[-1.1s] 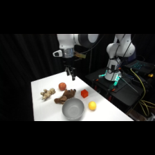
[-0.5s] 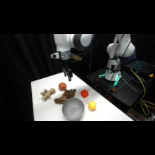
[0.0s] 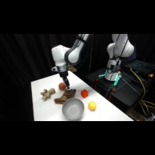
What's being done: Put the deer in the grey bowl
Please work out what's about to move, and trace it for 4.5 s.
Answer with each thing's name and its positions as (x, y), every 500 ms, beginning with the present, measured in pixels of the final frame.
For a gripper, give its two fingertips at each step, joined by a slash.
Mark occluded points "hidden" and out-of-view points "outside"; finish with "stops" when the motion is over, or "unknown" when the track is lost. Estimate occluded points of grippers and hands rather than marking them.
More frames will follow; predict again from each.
brown plush deer: (65, 97) (65, 97) (65, 97) (65, 97) (61, 92) (60, 85) (64, 93) (67, 105) (68, 109) (67, 110)
gripper: (66, 84)/(69, 89) (70, 90)/(73, 95) (71, 93)/(73, 97) (72, 96)/(72, 97) (68, 91)/(69, 92) (69, 83)/(69, 84) (75, 89)/(76, 90) (76, 100)/(78, 102) (76, 105)/(77, 107) (71, 99)/(76, 106)

